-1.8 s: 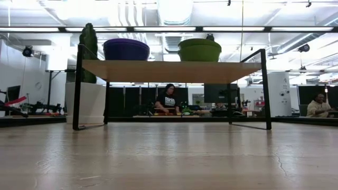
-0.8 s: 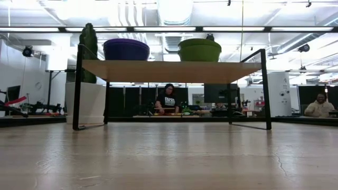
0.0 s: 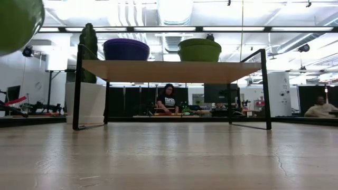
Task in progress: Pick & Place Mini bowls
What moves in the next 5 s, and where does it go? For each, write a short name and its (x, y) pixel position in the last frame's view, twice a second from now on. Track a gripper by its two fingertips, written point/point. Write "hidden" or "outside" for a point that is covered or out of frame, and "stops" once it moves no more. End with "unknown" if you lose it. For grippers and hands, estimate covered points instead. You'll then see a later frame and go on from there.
green mini bowl: (9, 19) (23, 3) hidden hidden hidden (128, 0) (154, 4) (180, 14) (194, 25) (199, 37) (199, 43)
robot's right gripper: outside outside outside outside outside outside outside outside (196, 16)/(196, 16) (193, 36)/(193, 36) (194, 41)/(194, 42)

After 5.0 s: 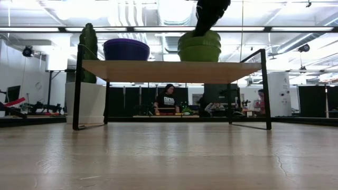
robot's left gripper: outside outside outside outside outside outside (31, 3)/(31, 3) outside (29, 21)/(29, 21) (35, 27)/(35, 27) (35, 28)/(35, 28)
robot's right gripper: (194, 41)/(194, 42) (194, 26)/(194, 28) (191, 17)/(191, 17) outside outside (242, 9)/(242, 9) (258, 25)/(258, 25) (270, 42)/(270, 42) (272, 46)/(272, 46) stops

